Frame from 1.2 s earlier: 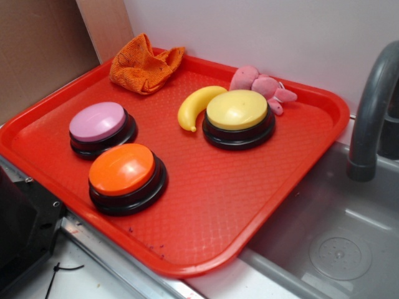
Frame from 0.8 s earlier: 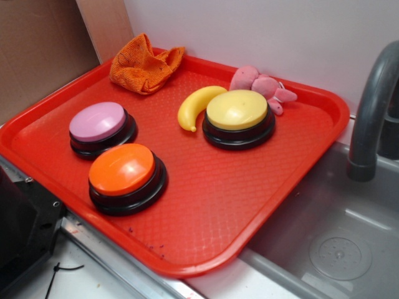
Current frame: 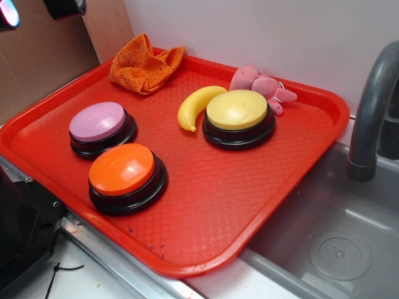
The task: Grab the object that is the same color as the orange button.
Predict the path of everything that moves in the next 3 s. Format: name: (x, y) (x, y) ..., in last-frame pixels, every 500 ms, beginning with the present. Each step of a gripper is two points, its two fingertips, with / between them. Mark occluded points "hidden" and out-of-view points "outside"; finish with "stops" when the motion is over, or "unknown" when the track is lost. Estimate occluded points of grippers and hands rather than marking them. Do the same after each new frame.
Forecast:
orange cloth: (145, 66) (145, 66) (145, 66) (146, 68) (146, 71) (146, 74) (146, 76)
robot's right gripper: (15, 27)/(69, 16) (50, 48)/(97, 30) (88, 67)/(125, 49) (103, 82)/(135, 62) (114, 87)/(135, 71) (119, 84)/(132, 76) (111, 63)/(123, 58)

